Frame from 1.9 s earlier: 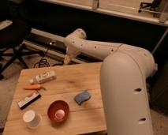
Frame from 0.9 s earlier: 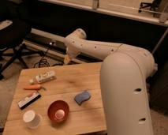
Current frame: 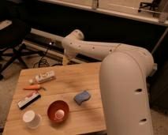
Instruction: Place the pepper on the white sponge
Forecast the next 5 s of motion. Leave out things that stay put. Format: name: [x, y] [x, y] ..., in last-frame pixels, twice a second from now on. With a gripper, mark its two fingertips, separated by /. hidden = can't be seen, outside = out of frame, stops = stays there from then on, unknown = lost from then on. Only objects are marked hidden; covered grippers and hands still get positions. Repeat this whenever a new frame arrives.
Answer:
robot's right gripper: [64, 64]/[74, 53] [48, 75]/[56, 60] [36, 82]/[41, 65] [35, 86]/[37, 73] [35, 86]/[37, 76] [34, 87]/[36, 77] [34, 88]/[35, 79] [33, 89]/[34, 80] [31, 91]/[32, 79] [31, 92]/[32, 78] [29, 92]/[30, 79]

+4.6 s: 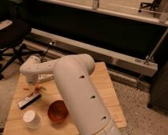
orange pepper: [34, 87] [34, 87] [34, 87] [34, 87] [34, 86] [34, 87] [34, 87] [34, 88] [36, 87] [38, 87] [41, 84]
robot's right gripper: [30, 92]/[31, 78] [29, 92]/[30, 79] [30, 89]/[31, 83] [31, 91]/[32, 82] [31, 93]/[32, 79] [30, 94]/[31, 79] [30, 94]/[31, 80] [31, 93]/[32, 83] [33, 89]/[34, 83] [36, 89]/[37, 82] [39, 89]/[39, 83]

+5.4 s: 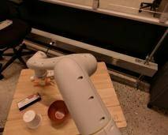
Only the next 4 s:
orange pepper: [43, 82] [56, 73] [64, 78] [73, 83] [81, 89] [83, 92] [84, 94] [85, 96] [85, 97]
robot's right gripper: [41, 87]/[42, 81] [54, 77]/[55, 70] [67, 80]/[68, 73] [77, 87]/[78, 80] [79, 91]/[80, 84] [81, 94]/[82, 87] [82, 96]/[83, 89] [83, 99]/[84, 90] [82, 102]/[84, 86]

